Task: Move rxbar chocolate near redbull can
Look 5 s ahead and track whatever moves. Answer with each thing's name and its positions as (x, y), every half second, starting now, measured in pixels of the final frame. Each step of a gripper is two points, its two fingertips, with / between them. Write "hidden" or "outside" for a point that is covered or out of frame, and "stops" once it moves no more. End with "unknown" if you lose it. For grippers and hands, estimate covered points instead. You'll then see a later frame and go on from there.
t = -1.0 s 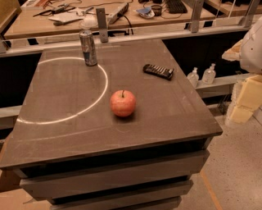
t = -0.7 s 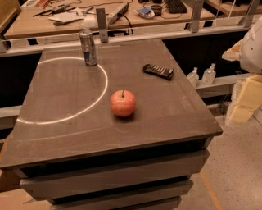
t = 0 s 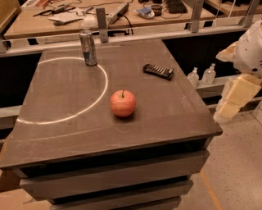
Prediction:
black chocolate rxbar: (158, 72) (158, 72) (158, 72) (158, 72) (158, 72) (158, 72) (158, 72) (156, 72) (153, 61) (140, 49) (126, 42)
robot gripper: (218, 120)/(217, 57) (198, 108)/(208, 56) (181, 93)/(200, 53) (171, 87)/(190, 53) (160, 80)/(181, 53) (155, 79)/(173, 56) (151, 78)/(163, 60) (149, 75)/(155, 64) (145, 61)/(150, 52) (132, 49)/(137, 41) (117, 42)/(123, 33)

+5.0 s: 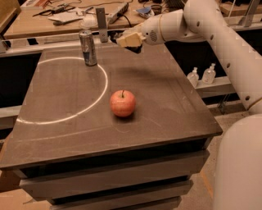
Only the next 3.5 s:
black chocolate rxbar: (126, 42) (115, 47) (112, 54) (110, 59) (110, 61) (110, 64) stops
robot gripper: (117, 42)/(123, 33) (106, 47)/(112, 38) (104, 54)/(108, 46) (102, 60)/(107, 52) (102, 63)/(106, 55) (100, 67)/(113, 46) (106, 68)/(124, 44) (116, 67)/(137, 45)

